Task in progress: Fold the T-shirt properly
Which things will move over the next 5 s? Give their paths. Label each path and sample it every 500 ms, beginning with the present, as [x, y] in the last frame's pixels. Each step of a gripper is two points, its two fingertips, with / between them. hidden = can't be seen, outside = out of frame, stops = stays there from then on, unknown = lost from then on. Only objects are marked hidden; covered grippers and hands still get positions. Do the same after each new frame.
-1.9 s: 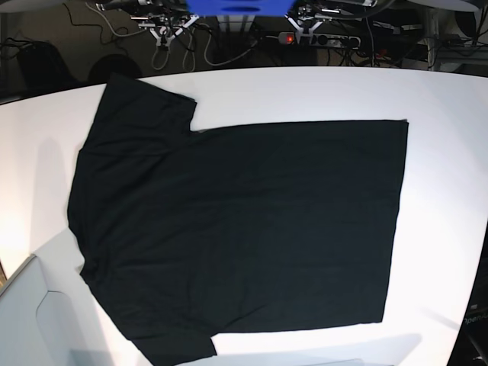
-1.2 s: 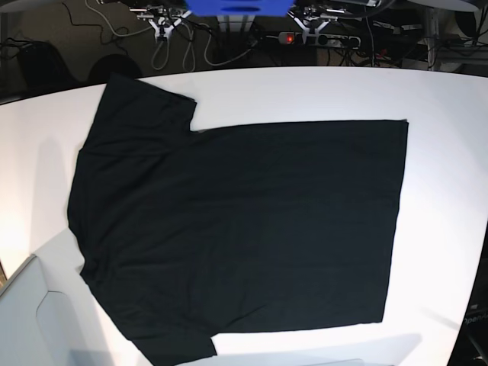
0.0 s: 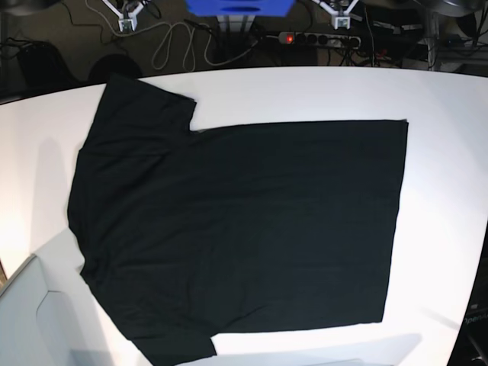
black T-shirt: [229, 221] [229, 221] [229, 221] [229, 221] [229, 221] [229, 221] [229, 221] [229, 220] [228, 220] [226, 216] [230, 211]
robot's left gripper: [334, 2]/[334, 2] [342, 21]/[342, 20] [399, 70]/[378, 72] [431, 112]/[410, 120] [426, 118]/[408, 128] [405, 125]/[396, 128] [401, 123]/[400, 123] [400, 120]/[400, 120] [400, 118]/[400, 118] [402, 115]/[401, 115] [408, 110]/[407, 111]
robot's right gripper: [132, 9]/[132, 9] [130, 39]/[129, 40] [117, 82]/[100, 86] [117, 100]/[95, 104] [107, 102]/[85, 106] [98, 105]/[76, 108] [105, 109]/[76, 115] [106, 110]/[77, 114] [103, 111]/[103, 112] [83, 119]/[82, 119] [100, 108]/[77, 116]

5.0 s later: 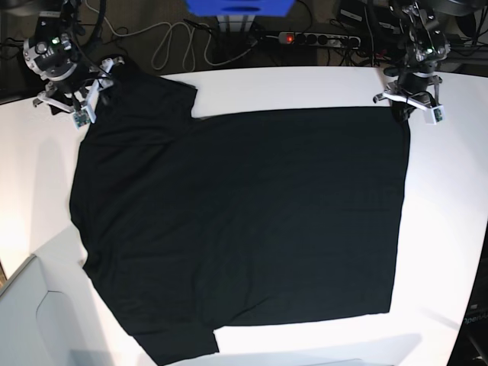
black T-shirt: [230, 211] [230, 211] [230, 212] [230, 207] [230, 201] [232, 198] [231, 210] [231, 218] [232, 225] [232, 230] [232, 230]
robot's left gripper: [408, 110]/[407, 111] [408, 110]/[408, 110] [407, 110]/[406, 110] [407, 107]/[406, 107] [401, 93]/[401, 93] [408, 87]/[408, 88] [418, 120]/[418, 120] [425, 153]/[424, 153] [422, 166]/[421, 166] [423, 175]/[422, 176] [422, 173]/[422, 173]
robot's right gripper: [100, 108]/[77, 116] [110, 99]/[84, 109] [105, 109]/[103, 109] [91, 103]/[90, 104] [75, 97]/[74, 97] [69, 92]/[68, 93] [64, 132]/[63, 132] [74, 191]/[73, 192] [82, 230]/[81, 230] [102, 223]/[100, 223] [122, 218]/[102, 225]

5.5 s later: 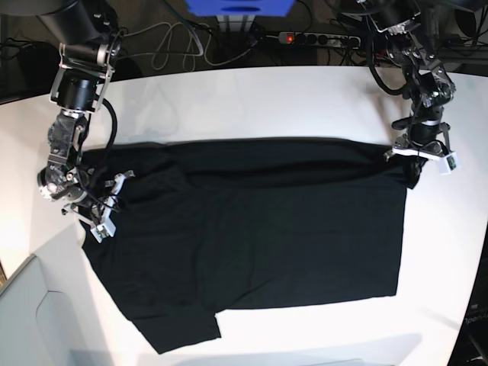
black T-shirt: [232, 230] [232, 231] [232, 233] [233, 236] [233, 236] [233, 236] [233, 236] [233, 236] [231, 236] [226, 217] [217, 233]
robot's left gripper: [421, 172]/[421, 173] [421, 170]/[420, 170] [421, 184]/[420, 184] [423, 192]/[422, 192] [420, 192]/[413, 196] [430, 174]/[417, 183] [425, 160]/[414, 170] [417, 164]/[416, 165] [417, 160]/[416, 161] [422, 148]/[421, 148] [428, 174]/[427, 175]
robot's right gripper: [114, 212]/[113, 212] [107, 230]/[106, 231] [112, 245]/[111, 245] [112, 252]/[111, 252] [120, 246]/[102, 253] [111, 219]/[88, 229] [86, 199]/[62, 207] [83, 189]/[62, 195] [75, 183]/[69, 185] [54, 181]/[52, 181] [31, 212]/[29, 213]

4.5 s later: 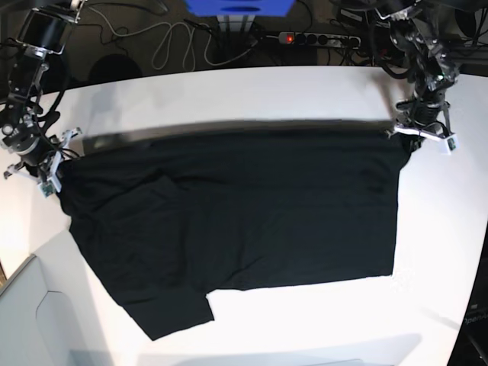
black T-shirt: [226, 217] [217, 233] [218, 201] [218, 181] [218, 169] stops
robot's left gripper: [422, 148]/[421, 148] [428, 174]/[427, 175] [415, 129]/[414, 130] [411, 96]/[410, 97] [414, 83]/[405, 88] [441, 103]/[419, 114] [455, 172]/[436, 187] [417, 218]/[396, 228] [401, 229]/[380, 237] [395, 225]/[394, 226] [394, 225]/[393, 225]
robot's right gripper: [54, 181]/[52, 181] [31, 212]/[29, 213] [39, 155]/[37, 156] [46, 123]/[44, 125] [50, 119]/[41, 125] [39, 135]/[22, 144] [87, 245]/[64, 251] [95, 260]/[73, 257] [102, 252]/[80, 251] [95, 261]/[72, 259] [99, 254]/[76, 251]

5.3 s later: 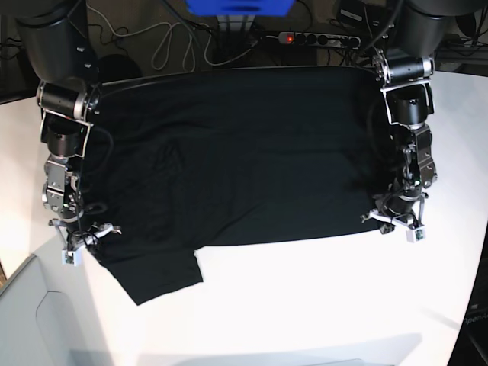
black T-shirt: [218, 169] [212, 162] [210, 150] [209, 136] [209, 130] stops
robot's left gripper: [394, 225]/[393, 226] [384, 217]/[383, 217] [391, 198]/[390, 198] [408, 172]/[407, 172] [400, 148]/[392, 152] [404, 156]/[391, 162] [399, 149]/[393, 152] [394, 148]/[393, 148] stops
robot's right gripper: [89, 252]/[87, 252] [63, 255]/[61, 255] [54, 229]/[52, 229] [47, 199]/[46, 199] [61, 193]/[47, 191] [62, 204]/[35, 201] [61, 209]/[34, 206] [60, 218]/[33, 214] [103, 228]/[78, 228] [98, 220]/[87, 220] [75, 237]/[74, 238]

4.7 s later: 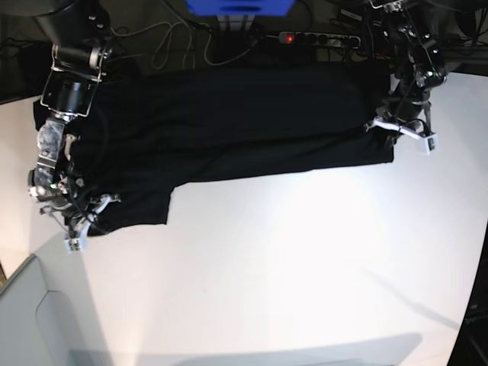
black T-shirt: [208, 130] [209, 128] [215, 124] stops
robot's left gripper: [395, 145]/[394, 145] [396, 147]/[396, 148] [418, 158]/[417, 158] [415, 143]/[414, 143] [412, 134]/[411, 135] [405, 127]/[404, 128] [404, 113]/[392, 119] [422, 109]/[407, 118] [415, 102]/[398, 113] [411, 98]/[396, 110] [409, 88]/[395, 100]
robot's right gripper: [89, 226]/[88, 226] [69, 218]/[68, 219] [61, 175]/[60, 175] [62, 145]/[61, 145] [70, 130]/[68, 131] [60, 129]/[59, 129] [69, 125]/[47, 130] [83, 119]/[61, 124] stops

